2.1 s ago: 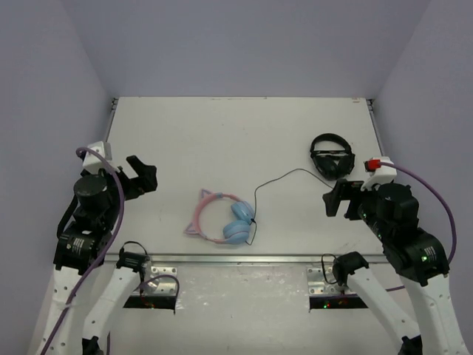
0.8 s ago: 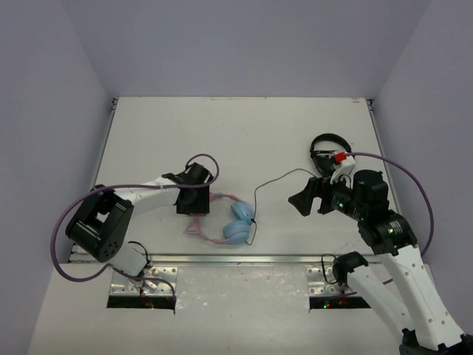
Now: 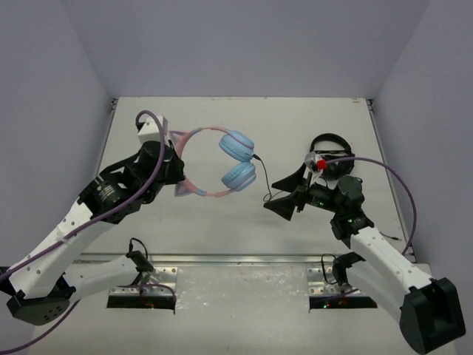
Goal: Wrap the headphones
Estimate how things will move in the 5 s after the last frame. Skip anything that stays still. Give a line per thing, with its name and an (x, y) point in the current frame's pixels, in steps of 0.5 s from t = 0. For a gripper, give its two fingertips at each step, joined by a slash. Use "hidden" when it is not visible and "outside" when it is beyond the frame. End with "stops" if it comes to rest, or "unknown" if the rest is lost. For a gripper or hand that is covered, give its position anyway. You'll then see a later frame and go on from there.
pink and blue cat-ear headphones: (217, 161) (218, 150) (212, 146) (234, 199) (251, 227) (252, 212) (245, 173) (206, 85) (206, 96) (227, 181) (239, 177)
thin black headphone cable: (299, 192) (277, 190) (278, 192) (287, 196) (281, 209) (279, 205) (270, 188) (223, 145) (215, 152) (246, 189) (257, 163)
robot's left gripper: (182, 164)/(183, 164) (183, 146)/(184, 146) (169, 138)/(170, 138) (217, 180)/(218, 181) (236, 199)/(237, 200) (229, 186)/(230, 187) (212, 152)/(214, 152) (162, 92)/(163, 92) (166, 104)/(168, 103) (210, 164)/(211, 165) (216, 152)/(217, 153)
robot's right gripper: (264, 204)/(270, 186) (245, 200)/(247, 185) (263, 196)/(263, 196) (276, 169)/(276, 169) (273, 187)/(273, 187) (258, 192)/(259, 191) (230, 188)/(230, 187) (230, 226)/(230, 226) (224, 222)/(224, 222) (246, 153)/(246, 153) (277, 126)/(277, 126)

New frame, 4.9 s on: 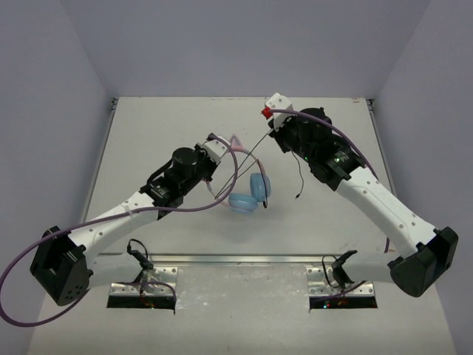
pink and blue cat-ear headphones: (239, 180) (239, 168) (245, 139) (232, 92) (227, 101) (232, 139) (249, 174) (252, 181) (250, 175) (250, 171) (251, 160)
thin black headphone cable: (257, 164) (256, 158) (251, 134) (233, 101) (229, 121) (237, 146) (254, 171) (256, 176) (254, 171) (255, 168) (257, 159)
robot's left gripper: (218, 156)/(219, 156) (214, 142)/(215, 143) (210, 118)/(212, 118) (188, 85)/(189, 85) (184, 99)/(186, 98) (193, 129)/(194, 128) (232, 153)/(233, 154) (234, 154)/(235, 155) (234, 150)/(234, 151) (238, 143)/(239, 144) (248, 134)/(248, 135)
robot's right gripper: (274, 129)/(274, 129) (280, 127)/(280, 127) (259, 146)/(260, 145) (226, 178)/(226, 178) (226, 194)/(226, 194) (230, 174)/(230, 174) (264, 158)/(264, 158) (273, 152)/(273, 152) (276, 154)/(276, 154) (280, 155)/(284, 153) (286, 171)/(308, 167)

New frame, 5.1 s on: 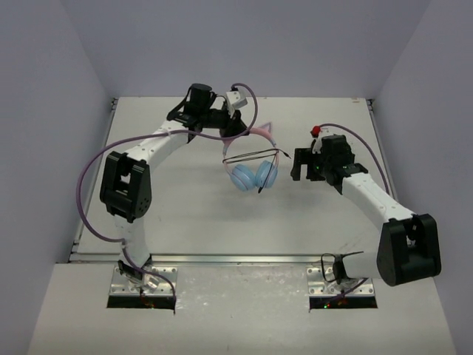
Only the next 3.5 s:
robot's left gripper: (248, 132)/(249, 133) (249, 143)/(249, 144) (252, 143)/(253, 144) (260, 135)/(261, 139) (253, 117)/(262, 136) (159, 99)/(189, 96) (129, 165)/(158, 158) (117, 175)/(147, 166)
robot's right gripper: (292, 173)/(315, 171) (303, 172)/(328, 173) (292, 195)/(312, 193) (288, 197)/(306, 193) (289, 194)/(308, 190) (315, 171)/(342, 170) (325, 184)/(354, 182) (322, 188)/(350, 186)

